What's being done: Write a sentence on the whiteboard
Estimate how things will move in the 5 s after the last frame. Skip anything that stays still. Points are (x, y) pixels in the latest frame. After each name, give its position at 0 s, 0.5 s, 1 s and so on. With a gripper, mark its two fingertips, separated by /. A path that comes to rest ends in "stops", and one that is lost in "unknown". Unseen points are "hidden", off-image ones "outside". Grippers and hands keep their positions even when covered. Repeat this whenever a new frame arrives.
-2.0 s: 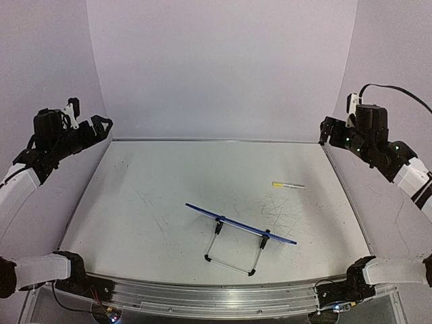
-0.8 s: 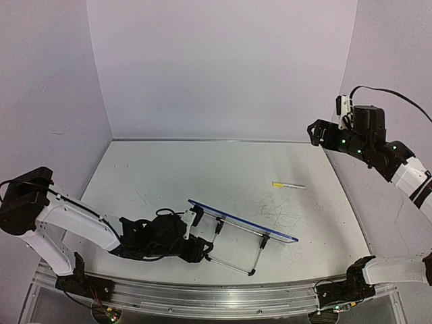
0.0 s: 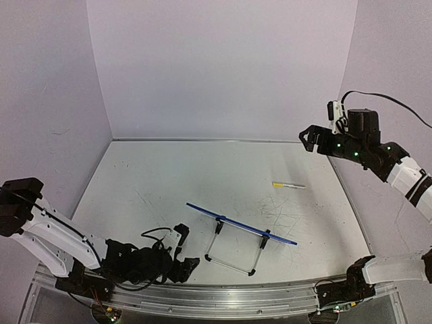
blue-framed whiteboard on stand: (240, 227) (240, 227) (240, 227) (229, 225) (219, 223) (212, 221) (212, 221) (212, 221) (212, 221) (208, 210) (210, 185)
robot's left gripper: (180, 250)/(198, 261) (205, 264)/(219, 283) (207, 247)/(222, 263) (195, 242)/(209, 251) (175, 226)/(189, 233) (161, 218)/(180, 225) (161, 225)/(179, 224) (176, 243)/(187, 237) (182, 239)/(188, 236) (185, 215)/(186, 215) (196, 188)/(197, 188)
robot's right gripper: (301, 135)/(323, 141) (299, 138)/(322, 143) (298, 139)/(321, 144) (298, 140)/(320, 145) (293, 144)/(315, 149) (291, 145)/(313, 149) (289, 144)/(311, 148) (287, 147)/(308, 151) (286, 148)/(307, 152) (283, 150)/(304, 154) (268, 161)/(288, 164)

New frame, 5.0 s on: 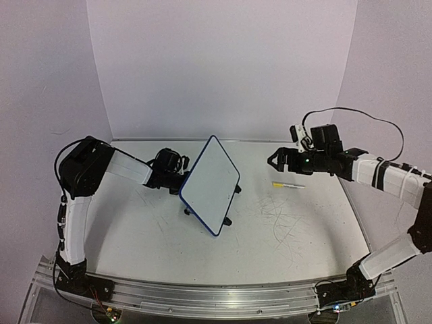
blue-framed whiteboard on stand: (210, 186) (209, 182) (209, 182) (209, 182) (218, 186) (227, 186) stops
robot's left gripper: (196, 188)/(197, 188) (176, 176)/(184, 175) (141, 162)/(155, 159) (130, 162)/(146, 158) (129, 161)/(145, 157) (130, 162)/(145, 158) (130, 165)/(146, 160) (128, 165)/(146, 160) (131, 164)/(151, 159) (133, 170)/(154, 165) (133, 169)/(154, 165)
robot's right gripper: (268, 161)/(288, 164) (231, 216)/(243, 210) (221, 223)/(228, 215) (223, 219)/(224, 218) (223, 227)/(225, 226) (223, 226)/(225, 226) (213, 232)/(225, 228) (230, 216)/(250, 208) (293, 167)/(316, 172) (259, 208)/(273, 203) (257, 211)/(266, 208)

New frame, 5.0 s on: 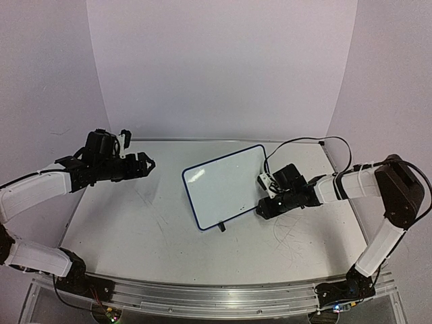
blue-framed whiteboard on stand: (227, 187) (222, 187) (222, 187) (221, 187) (221, 188) (222, 192) (222, 196) stops
robot's left gripper: (133, 169)/(154, 165) (133, 169)/(154, 164) (133, 169)/(154, 164) (133, 168)/(154, 164) (131, 165)/(152, 160) (133, 168)/(154, 163) (134, 167)/(155, 163) (133, 165)/(155, 161) (129, 160)/(151, 157) (127, 157)/(148, 155) (125, 155)/(146, 154)
robot's right gripper: (257, 212)/(267, 208) (256, 213)/(258, 212) (258, 223)/(260, 222) (252, 217)/(260, 214) (252, 214)/(255, 214) (253, 223)/(257, 221) (277, 189)/(293, 186) (298, 158)/(317, 172) (295, 172)/(306, 189) (298, 184)/(304, 196) (299, 186)/(302, 191)

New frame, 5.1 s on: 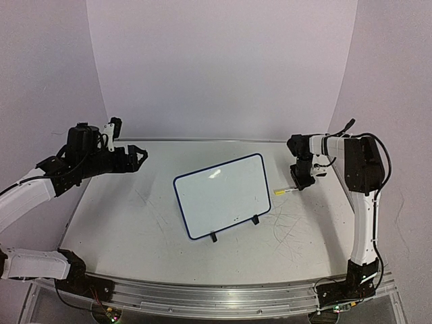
white marker pen: (290, 190) (304, 174) (288, 149) (275, 141) (267, 140) (261, 142) (260, 139) (287, 98) (291, 110) (291, 116) (291, 118)
yellow marker cap: (279, 192) (297, 182) (284, 169) (269, 163) (260, 163) (252, 163) (244, 167) (225, 179) (159, 147) hidden hidden
robot's left gripper: (125, 156)/(146, 155) (133, 152)/(152, 146) (226, 166)/(243, 168) (251, 174)/(266, 177) (256, 167)/(265, 169) (254, 167)/(256, 167) (248, 171)/(250, 171) (233, 188)/(235, 189) (149, 173)/(151, 173) (144, 218)/(147, 218) (143, 221)/(150, 220)
robot's right gripper: (300, 187)/(301, 189) (312, 166)/(312, 166) (292, 134)/(292, 134) (281, 122)/(281, 122) (269, 125)/(269, 125) (268, 124)/(267, 124) (266, 125)/(266, 125) (300, 79)/(300, 80) (301, 94)/(301, 94) (299, 101)/(299, 101) (299, 102)/(299, 103)

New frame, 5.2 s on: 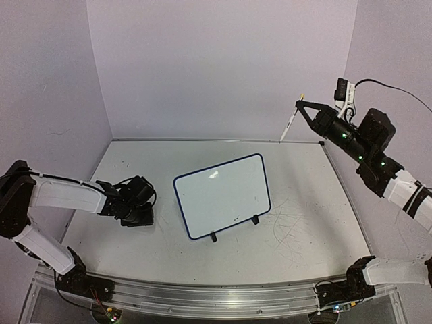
white marker pen: (292, 119) (273, 125) (247, 133) (239, 136) (229, 141) (213, 152) (218, 170) (219, 180) stops
robot's left gripper: (140, 219)/(150, 218) (154, 137)/(171, 128) (225, 155)/(238, 157) (231, 149)/(239, 151) (233, 149)/(234, 149) (205, 165)/(206, 166) (207, 184)/(207, 185) (210, 190)/(210, 192) stops
robot's right gripper: (299, 103)/(299, 103) (285, 104)/(285, 105) (252, 116)/(252, 116) (245, 119)/(245, 119) (242, 121)/(241, 122) (233, 144)/(242, 143) (235, 170)/(235, 169) (225, 180)/(225, 179) (221, 183)/(220, 183) stops

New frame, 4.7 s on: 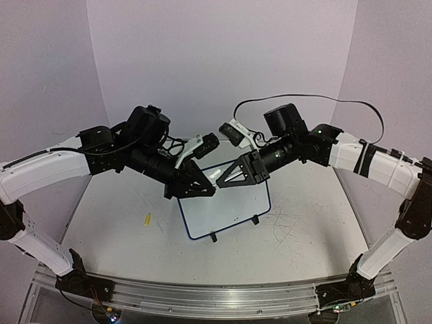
white marker pen: (220, 183) (219, 182) (219, 182) (219, 182) (219, 184) (227, 186) (257, 165) (278, 153) (268, 162) (238, 178) (219, 184)
robot's left gripper: (213, 190)/(214, 194) (211, 191)/(211, 194) (210, 191)/(210, 193) (210, 191)/(211, 193) (208, 193)/(208, 195) (189, 169)/(199, 186) (148, 168)/(171, 167) (136, 187)/(158, 177) (149, 200)/(168, 192) (171, 197)/(183, 195) (176, 197)/(181, 198)
robot's right gripper: (219, 184)/(219, 184) (218, 183)/(218, 183) (217, 184)/(217, 184) (214, 185)/(214, 185) (211, 187)/(212, 187) (223, 194)/(224, 193) (260, 165)/(261, 164) (281, 149)/(282, 148) (272, 154)/(273, 154) (230, 180)/(231, 179) (211, 187)/(212, 186)

